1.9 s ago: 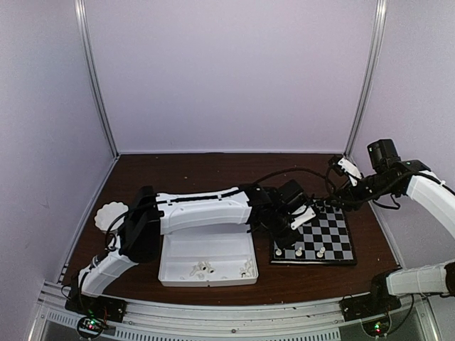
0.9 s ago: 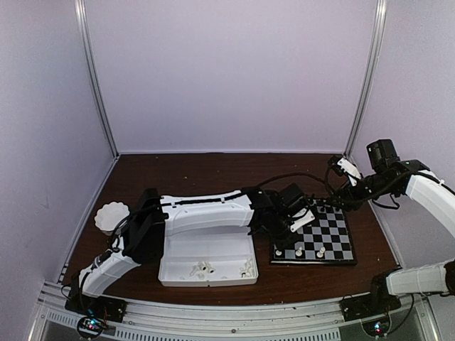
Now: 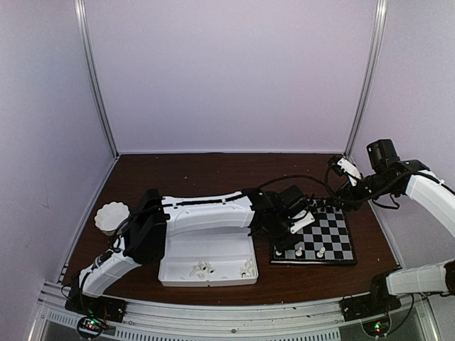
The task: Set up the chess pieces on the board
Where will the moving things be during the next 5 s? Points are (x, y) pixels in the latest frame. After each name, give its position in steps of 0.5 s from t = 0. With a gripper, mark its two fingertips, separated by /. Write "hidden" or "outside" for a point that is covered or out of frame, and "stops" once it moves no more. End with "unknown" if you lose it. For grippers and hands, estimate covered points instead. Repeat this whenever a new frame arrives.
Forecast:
tall white chess piece: (209, 268) (209, 268) (209, 268) (209, 268) hidden hidden hidden hidden (235, 227) (238, 226) (240, 225)
robot's left gripper: (290, 242)/(292, 246) (290, 238)/(295, 247) (259, 205)/(267, 215) (185, 214)/(195, 219) (155, 206)/(166, 209) (153, 213)/(165, 215) (158, 215)/(170, 218) (178, 221)/(191, 225) (221, 219)/(230, 218) (233, 223)/(237, 220) (237, 221)/(240, 219)
robot's right gripper: (328, 202)/(334, 195) (328, 202)/(334, 195) (327, 197)/(332, 190) (256, 242)/(256, 233) (210, 275)/(213, 266) (208, 273)/(213, 264) (216, 267)/(218, 263) (233, 252)/(234, 248) (243, 238)/(243, 234) (245, 231)/(246, 227) (245, 229)/(245, 225)

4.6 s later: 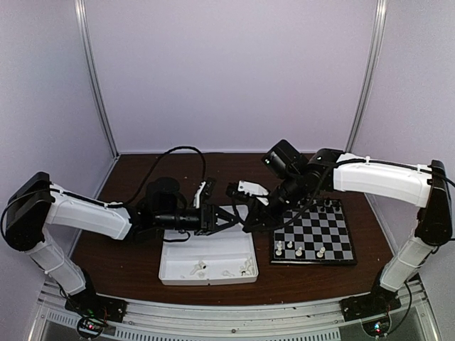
tall white chess piece: (240, 225) (240, 224) (257, 211) (296, 230) (312, 246) hidden hidden hidden hidden (310, 252) (310, 252)
robot's left gripper: (234, 222)/(238, 220) (238, 220)/(240, 219) (249, 208)/(251, 207) (302, 225)/(304, 227) (317, 239)/(319, 241) (314, 250)/(315, 253) (313, 250)/(314, 253) (312, 249)/(314, 253) (313, 248)/(315, 253) (301, 223)/(305, 228) (299, 236)/(299, 236)
robot's right gripper: (245, 230)/(246, 226) (245, 229)/(245, 225) (275, 209)/(277, 201) (333, 196)/(340, 192) (341, 190)/(348, 187) stops

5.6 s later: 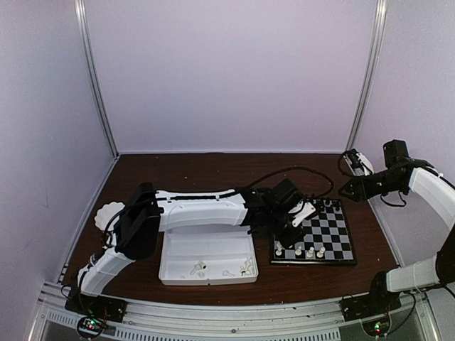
white pawn: (195, 270) (195, 270) (195, 270) (195, 270) (195, 270) (195, 270) hidden hidden (208, 244) (230, 187) (238, 169)
robot's left gripper: (301, 241)/(301, 241) (299, 246)/(299, 246) (300, 248)/(300, 248) (297, 241)/(298, 243) (229, 216)/(236, 224) (191, 260)/(196, 265) (193, 265)/(199, 270) (194, 265)/(197, 268) (211, 239)/(214, 241) (229, 180)/(233, 179) (234, 160)/(237, 158)
robot's right gripper: (339, 192)/(346, 190) (339, 192)/(346, 190) (339, 192)/(346, 190) (340, 192)/(347, 189) (323, 197)/(328, 190) (297, 212)/(299, 203) (299, 216)/(301, 207) (299, 216)/(301, 207) (292, 212)/(292, 202) (263, 191)/(267, 182) (241, 173)/(246, 166)

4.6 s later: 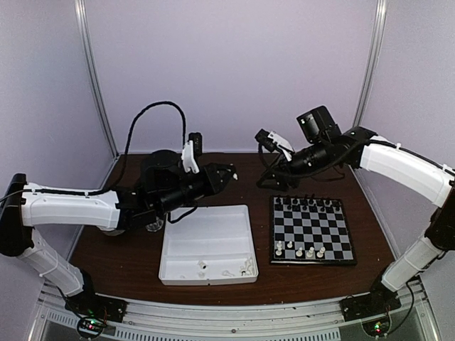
white pawn: (235, 175) (239, 167) (240, 166) (241, 166) (246, 167) (301, 206) (345, 235) (352, 245) (351, 246) (348, 244) hidden
tall white chess piece: (321, 252) (321, 252) (321, 252) (321, 252) (321, 252) (321, 252) (321, 252) (321, 252) (330, 253) (335, 255) (336, 256)
robot's left gripper: (230, 170)/(234, 169) (235, 160)/(238, 158) (237, 162)/(239, 160) (238, 163)/(240, 160) (237, 168)/(244, 163) (214, 158)/(226, 154) (202, 170)/(216, 169) (196, 174)/(210, 173) (196, 176)/(210, 175) (201, 182)/(215, 181) (202, 183)/(215, 182)
robot's right gripper: (257, 186)/(262, 178) (239, 172)/(244, 166) (239, 170)/(241, 169) (239, 171)/(242, 168) (243, 173)/(244, 172) (309, 207)/(309, 205) (362, 237)/(361, 236) (361, 242)/(360, 240) (359, 243)/(358, 242) (359, 241)/(358, 239) (354, 242)/(352, 238)

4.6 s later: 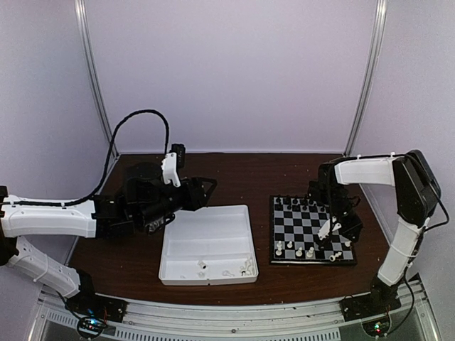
tall white chess piece: (336, 256) (336, 256) (336, 256) (336, 256) (333, 256) (330, 256) (327, 249) (313, 204) (295, 167) (291, 161) (290, 161)
robot's left gripper: (202, 182)/(215, 181) (202, 183)/(216, 182) (212, 184)/(225, 184) (228, 185)/(241, 186) (229, 185)/(243, 187) (230, 185)/(243, 186) (230, 186)/(243, 188) (251, 187)/(263, 194) (281, 177)/(292, 187) (291, 170)/(298, 175) (293, 168)/(294, 169)
robot's right gripper: (356, 240)/(356, 239) (354, 242)/(352, 237) (354, 236)/(351, 229) (346, 262)/(341, 252) (335, 261)/(330, 250) (334, 261)/(329, 251) (332, 261)/(330, 256) (314, 202)/(314, 198) (290, 158)/(290, 158) (288, 154)/(288, 155) (290, 153)/(289, 154)

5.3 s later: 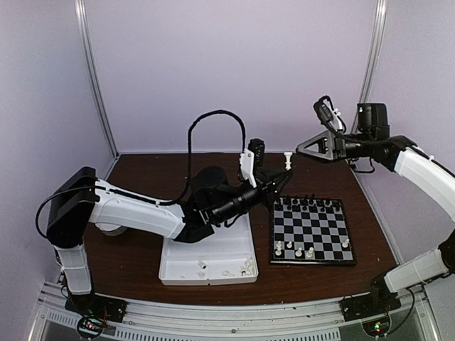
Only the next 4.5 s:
tall white chess piece: (288, 161) (284, 173) (288, 200) hidden hidden (304, 190) (306, 181) (308, 184) (319, 203) (331, 239)
robot's left gripper: (289, 172)/(291, 172) (282, 185)/(283, 186) (284, 216)/(285, 216) (287, 219)/(288, 218) (285, 217)/(290, 214) (280, 176)/(288, 182) (301, 171)/(307, 178) (309, 175)/(311, 177) (322, 192)/(323, 194) (336, 235)/(337, 237)
robot's right gripper: (299, 148)/(297, 151) (325, 190)/(322, 174) (315, 205)/(307, 186) (298, 216)/(291, 203) (297, 208)/(295, 202) (304, 198)/(304, 193) (304, 191)/(303, 188) (305, 191)/(304, 187) (362, 182)/(364, 178) (363, 192)/(371, 190)

